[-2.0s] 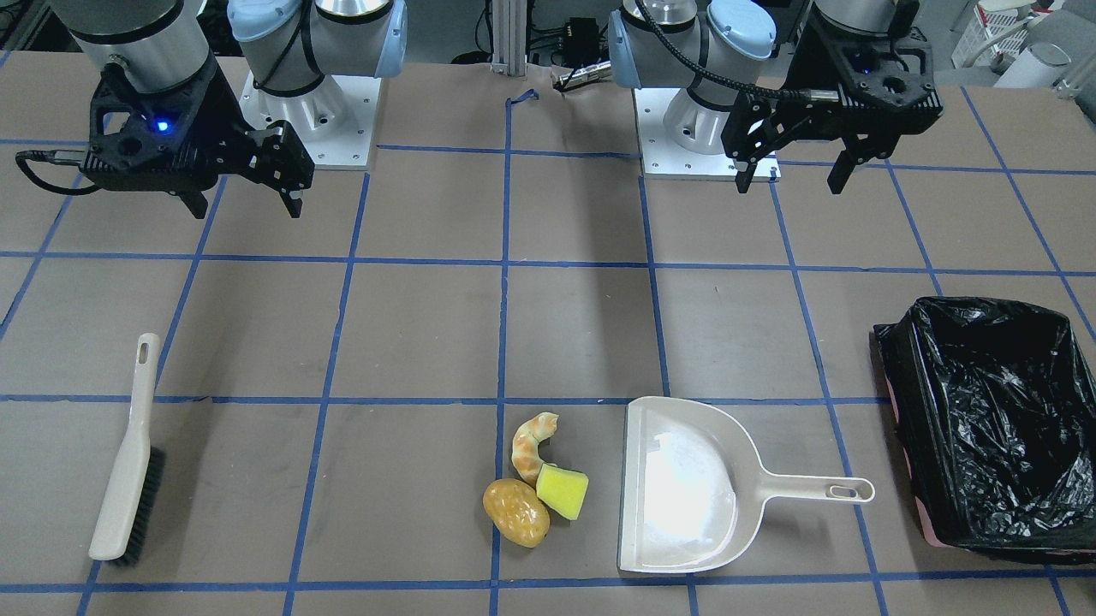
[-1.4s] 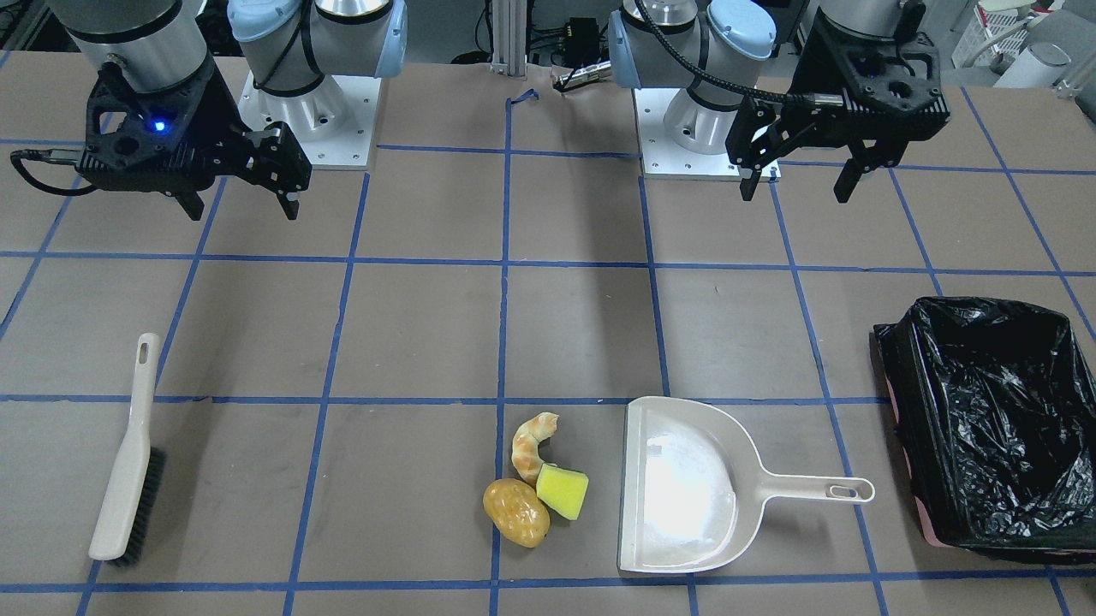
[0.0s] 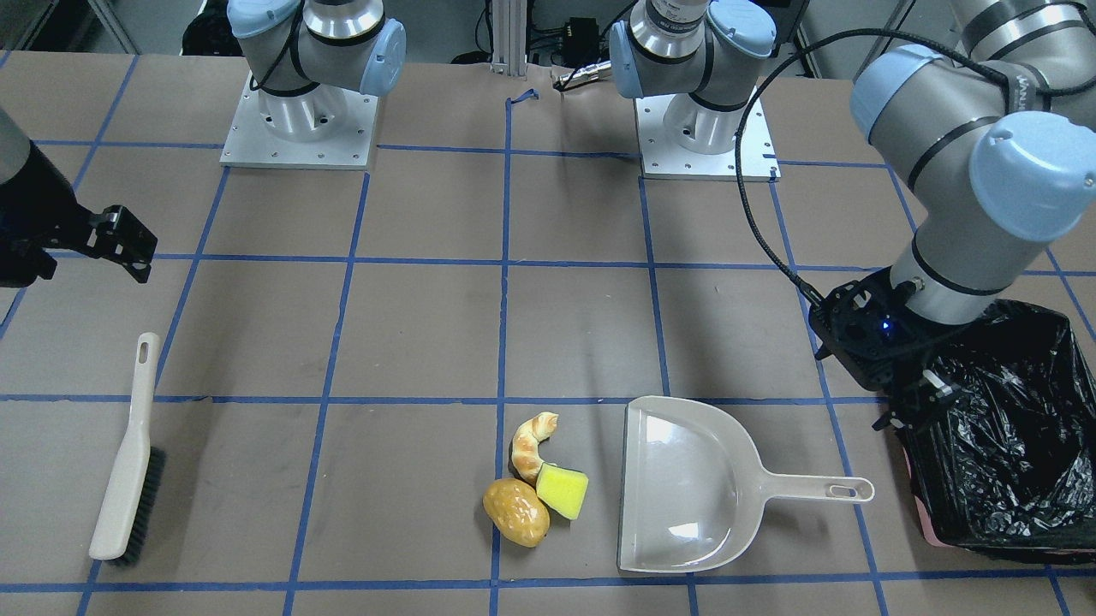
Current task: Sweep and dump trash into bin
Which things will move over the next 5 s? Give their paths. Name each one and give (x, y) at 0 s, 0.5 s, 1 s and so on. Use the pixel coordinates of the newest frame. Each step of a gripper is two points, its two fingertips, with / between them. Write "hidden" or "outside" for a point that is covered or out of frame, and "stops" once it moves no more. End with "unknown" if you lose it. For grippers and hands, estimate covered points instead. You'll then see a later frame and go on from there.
robot's left gripper: (875, 423)/(820, 360) (855, 474)/(821, 404) (857, 497)/(837, 426) (850, 509)/(836, 439) (846, 515)/(831, 446) (837, 521)/(822, 454) (827, 520)/(813, 458) (821, 509)/(812, 470) (819, 504)/(812, 476) stops
robot's right gripper: (149, 277)/(61, 272) (138, 320)/(58, 318) (159, 359)/(86, 361) (172, 372)/(105, 375) (178, 375)/(115, 378) (176, 377)/(121, 379) (174, 378)/(131, 380) (171, 379)/(129, 380) (164, 378)/(141, 379) (159, 377)/(140, 378) (184, 379)/(165, 379)

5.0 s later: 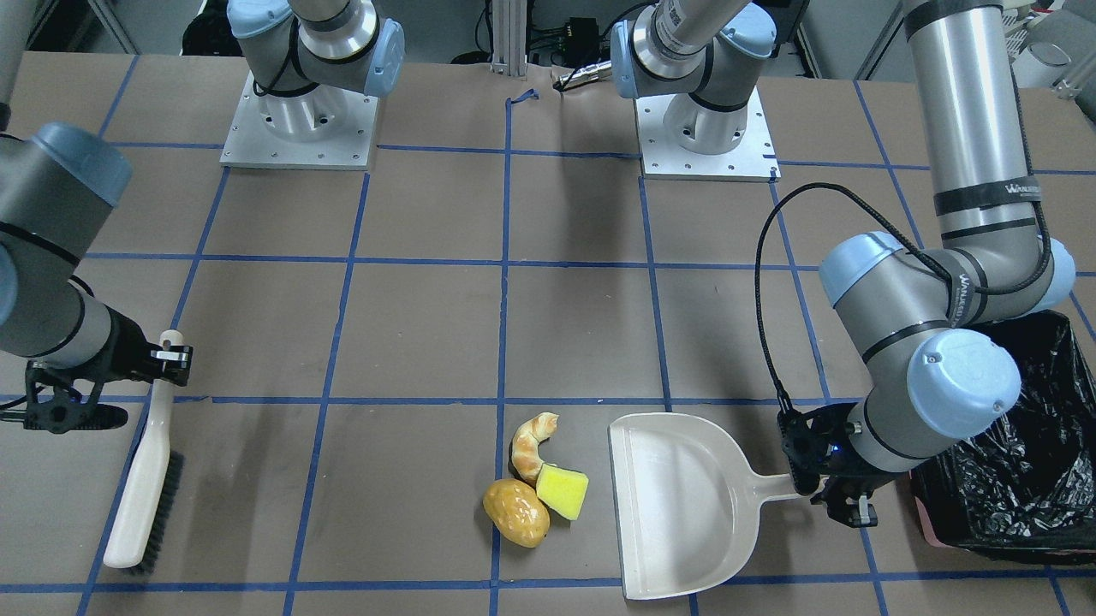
white hand brush: (147, 464) (279, 468) (348, 463) (409, 456) (458, 447) (493, 436) (540, 432) (586, 429) (589, 429) stops
curved croissant: (531, 443) (531, 443) (531, 443) (531, 443) (531, 443) (541, 445) (578, 453) (615, 460) (630, 462) (644, 464) (659, 465)
yellow-green sponge: (562, 491) (562, 491) (562, 491) (562, 491) (562, 491) (572, 493) (610, 503) (648, 512) (656, 513) (665, 515) (674, 517)
golden-brown potato: (515, 512) (515, 512) (515, 512) (515, 512) (517, 512) (527, 515) (559, 530) (589, 544) stops
robot's right gripper: (188, 379)/(168, 379) (303, 385)/(284, 385) (390, 379)/(372, 378) (446, 374)/(429, 373) (484, 359)/(467, 358) (511, 349)/(494, 347) (552, 342)/(535, 340) (607, 348)/(590, 346) (650, 340)/(633, 339) (676, 330)/(658, 328) (629, 332)/(610, 330)

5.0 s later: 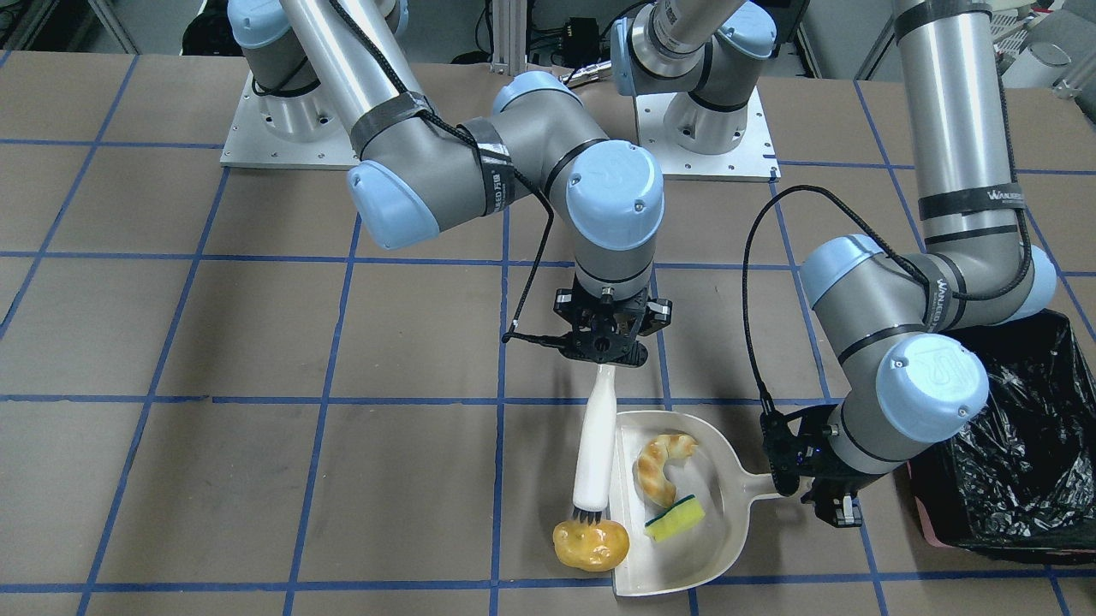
white hand brush: (596, 429) (576, 456) (557, 482) (537, 508) (564, 495) (594, 479) (598, 473) (602, 467) (581, 464) (461, 472) (320, 463)
white dustpan: (694, 500) (694, 500) (694, 500) (694, 500) (694, 500) (694, 500) (694, 500) (694, 500) (694, 500) (695, 501) (719, 500)
curved croissant: (659, 465) (659, 465) (659, 465) (659, 465) (659, 465) (659, 465) (659, 465) (659, 465) (660, 466) (661, 467) (685, 465)
yellow-green sponge: (675, 517) (675, 517) (675, 517) (675, 517) (675, 517) (675, 517) (683, 511) (691, 506) (698, 502) (701, 503) (729, 498)
golden-brown potato: (591, 544) (591, 544) (591, 544) (591, 544) (610, 547) (630, 549) (638, 543) (646, 537) (654, 534) (661, 543) (697, 548)
robot's right gripper: (626, 333)/(608, 331) (571, 374)/(552, 371) (553, 408)/(535, 407) (552, 421)/(535, 420) (569, 411)/(552, 409) (605, 392)/(588, 391) (641, 378)/(623, 377) (650, 368)/(632, 367) (609, 373)/(591, 371) (469, 373)/(448, 369) (335, 371)/(316, 367)

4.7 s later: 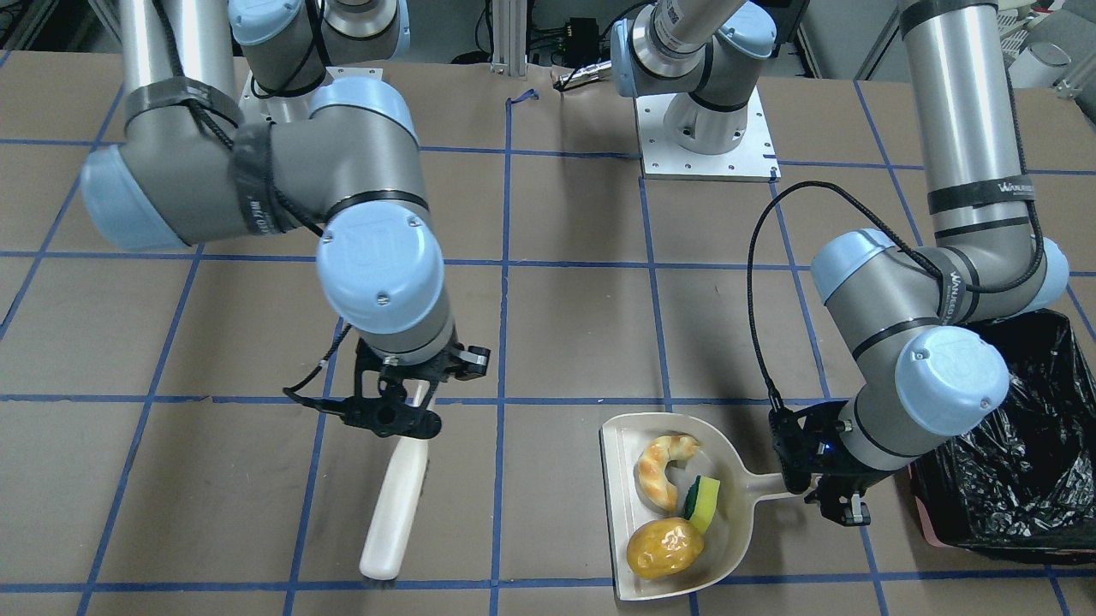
white hand brush: (402, 476) (243, 451) (183, 452) (137, 456) (109, 460) (112, 463) (116, 465) (125, 464) (130, 456) stops
white dustpan: (695, 501) (741, 498) (838, 457) (941, 412) (1020, 374) (1060, 351) (1094, 329) (1091, 322) (1093, 323) (1094, 328) (1094, 334)
curved croissant: (661, 467) (707, 463) (800, 422) (899, 377) (978, 342) (1024, 322) (1065, 303) (1072, 296) (1068, 305) (1007, 347) (962, 375)
yellow-green sponge: (702, 503) (754, 494) (854, 450) (960, 402) (1026, 371) hidden hidden hidden hidden hidden hidden
golden-brown potato: (664, 548) (727, 548) (837, 507) (952, 461) (1036, 423) (1067, 398) (1092, 376) (1080, 371) (1077, 375) (1075, 383) (1053, 393)
robot's left gripper: (811, 500)/(803, 475) (856, 486)/(845, 461) (942, 437)/(927, 412) (1046, 386)/(1028, 362) outside outside outside outside outside outside outside
robot's right gripper: (401, 371)/(381, 367) (284, 365)/(264, 361) (208, 361)/(188, 359) (160, 367)/(140, 365) (148, 374)/(128, 373) (151, 378)/(131, 377) (153, 379)/(134, 378) (158, 379)/(139, 378) (159, 380)/(138, 379) (168, 383)/(112, 382) (135, 394)/(57, 389)

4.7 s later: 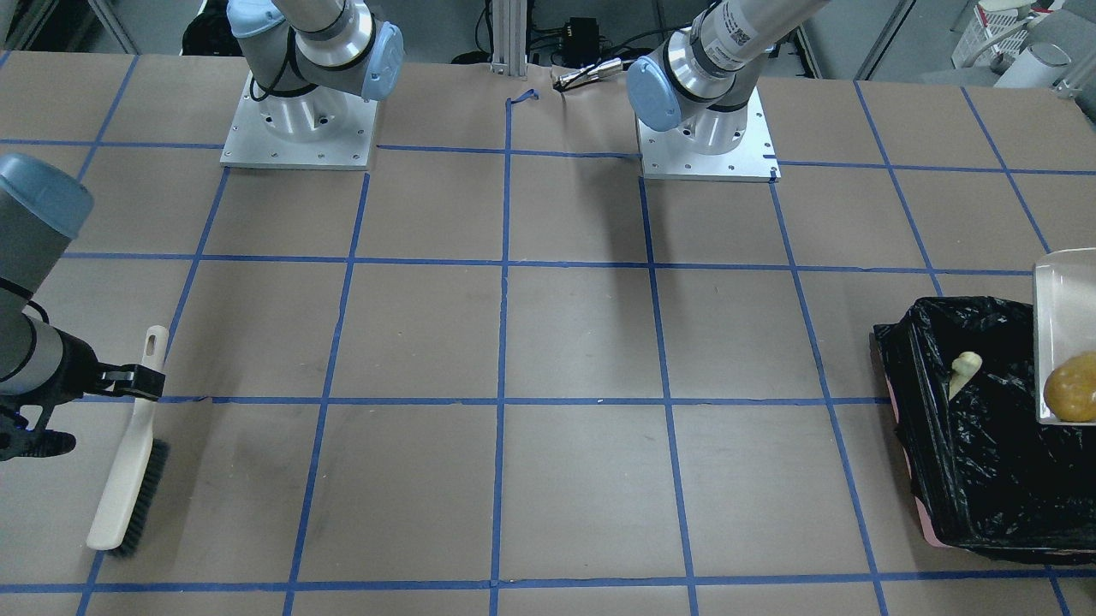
white dustpan: (1094, 332) (1094, 335) (1094, 338) (1091, 344) (1076, 363) (1006, 405) (890, 463) (778, 494) (740, 498) (727, 495) (718, 489)
golden-brown potato: (1075, 388) (1032, 398) (989, 407) (956, 414) (956, 414) hidden hidden hidden hidden hidden hidden
robot's left gripper: outside outside outside outside outside outside (1047, 479)/(1035, 451) (904, 502)/(894, 475) (845, 503)/(837, 477) (841, 506)/(835, 480) (835, 499)/(831, 474)
robot's right gripper: (157, 391)/(92, 389) (115, 380)/(31, 375) (137, 334)/(48, 322) (214, 323)/(126, 318) (292, 273)/(207, 272) (312, 232)/(230, 235) (310, 233)/(228, 235) (293, 232)/(209, 230) stops

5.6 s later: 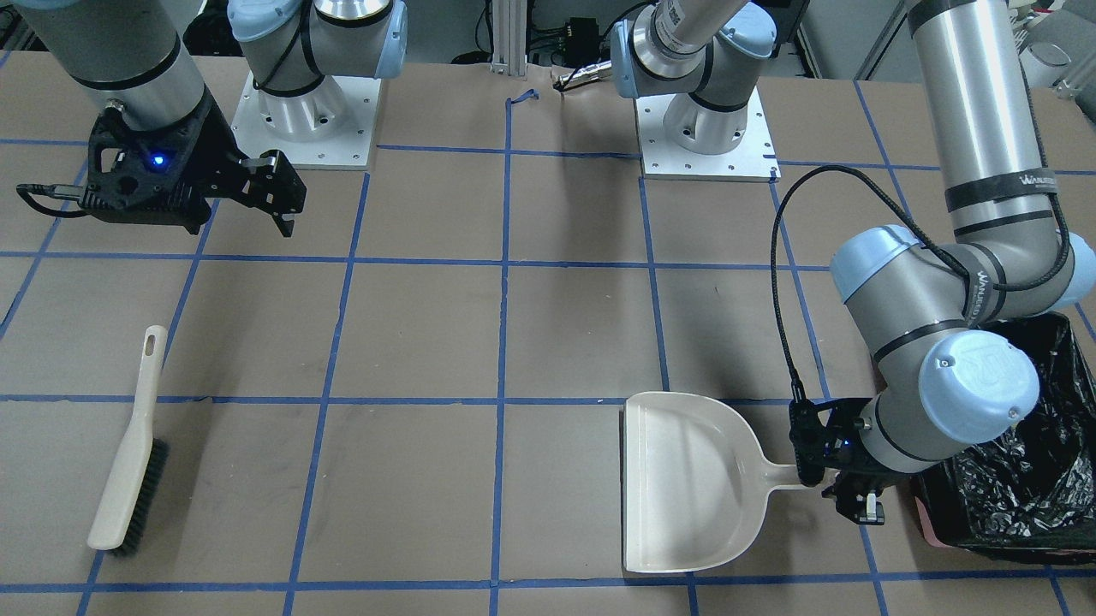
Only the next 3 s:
robot's left gripper: (826, 494)/(822, 469) (836, 508)/(827, 464) (883, 487)/(857, 434) (923, 411)/(867, 361) (876, 316)/(803, 283) (834, 226)/(752, 216) (782, 209)/(705, 213)

